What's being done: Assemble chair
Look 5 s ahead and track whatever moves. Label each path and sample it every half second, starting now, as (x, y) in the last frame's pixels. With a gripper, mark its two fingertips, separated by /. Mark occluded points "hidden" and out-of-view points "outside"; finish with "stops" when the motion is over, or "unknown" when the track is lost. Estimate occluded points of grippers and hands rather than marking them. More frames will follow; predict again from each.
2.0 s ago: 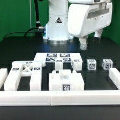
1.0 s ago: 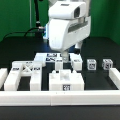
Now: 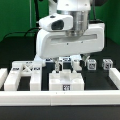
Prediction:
white chair seat: (66, 81) (66, 81) (66, 81) (66, 81) (67, 82) (74, 82) (89, 84) (96, 85) (97, 85) stops
gripper: (61, 70)/(80, 67) (64, 70)/(85, 70) (68, 82)/(89, 81) (71, 83)/(88, 82) (79, 82)/(80, 82) (86, 83)/(87, 83) (105, 86)/(107, 86) (111, 86)/(112, 86) (101, 79)/(118, 77) (92, 61)/(114, 59) (81, 59)/(102, 58)

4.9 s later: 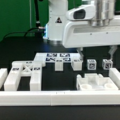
white chair leg: (76, 64) (76, 64) (76, 64) (76, 64) (76, 64) (76, 64) (76, 64) (76, 64) (77, 58) (78, 50) (79, 50)
gripper: (85, 61)/(106, 59) (68, 57)/(87, 55) (67, 56)/(86, 55) (67, 58)/(85, 57) (67, 60)/(84, 58) (66, 63)/(83, 62) (66, 65)/(83, 64) (71, 65)/(78, 65) (72, 60)/(80, 59) (74, 52)/(83, 51) (75, 51)/(84, 50)

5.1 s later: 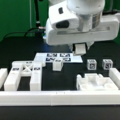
white chair leg: (79, 50) (83, 48) (88, 52) (101, 57) (107, 63) (111, 69) (112, 71) (112, 73) (111, 74) (110, 74) (110, 74)
gripper: (74, 50)/(83, 49) (79, 46)/(89, 45) (83, 48)/(93, 48) (95, 51)/(106, 50) (101, 57)/(112, 56) (106, 63)/(116, 62) (106, 65)/(116, 64) (106, 68)/(116, 67) (101, 68)/outside (93, 61)/(117, 59) (90, 58)/(114, 56)

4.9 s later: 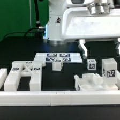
white chair seat: (96, 85) (96, 85) (96, 85) (95, 85) (96, 85) (101, 84) (104, 85) stops
white chair leg: (110, 74) (110, 74) (110, 74) (110, 74) (110, 74) (113, 74) (116, 74) (117, 74) stops
gripper: (90, 58)/(114, 56) (96, 58)/(119, 55) (95, 67)/(119, 64) (101, 68)/(115, 66) (103, 68)/(113, 66) (107, 67)/(118, 67) (114, 67)/outside (113, 66)/outside (109, 67)/outside (104, 69)/outside (107, 68)/outside

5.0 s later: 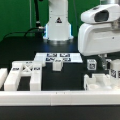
white chair leg: (117, 74) (117, 75) (118, 75) (118, 75) (118, 75) (118, 74) (118, 74) (119, 75) (119, 75) (118, 75) (117, 75)
gripper: (107, 68)/outside (112, 68)/outside (114, 68)/outside (116, 67)/outside (111, 66)/outside (106, 67)/outside (107, 66)/outside (112, 66)/outside (114, 66)/outside (115, 65)/outside (115, 65)/outside

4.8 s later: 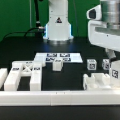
gripper: (115, 65)/outside (110, 64)/outside (107, 65)/outside (108, 65)/outside (112, 66)/outside (114, 66)/outside (116, 65)/outside (117, 65)/outside (110, 64)/outside (107, 67)/outside (110, 68)/outside

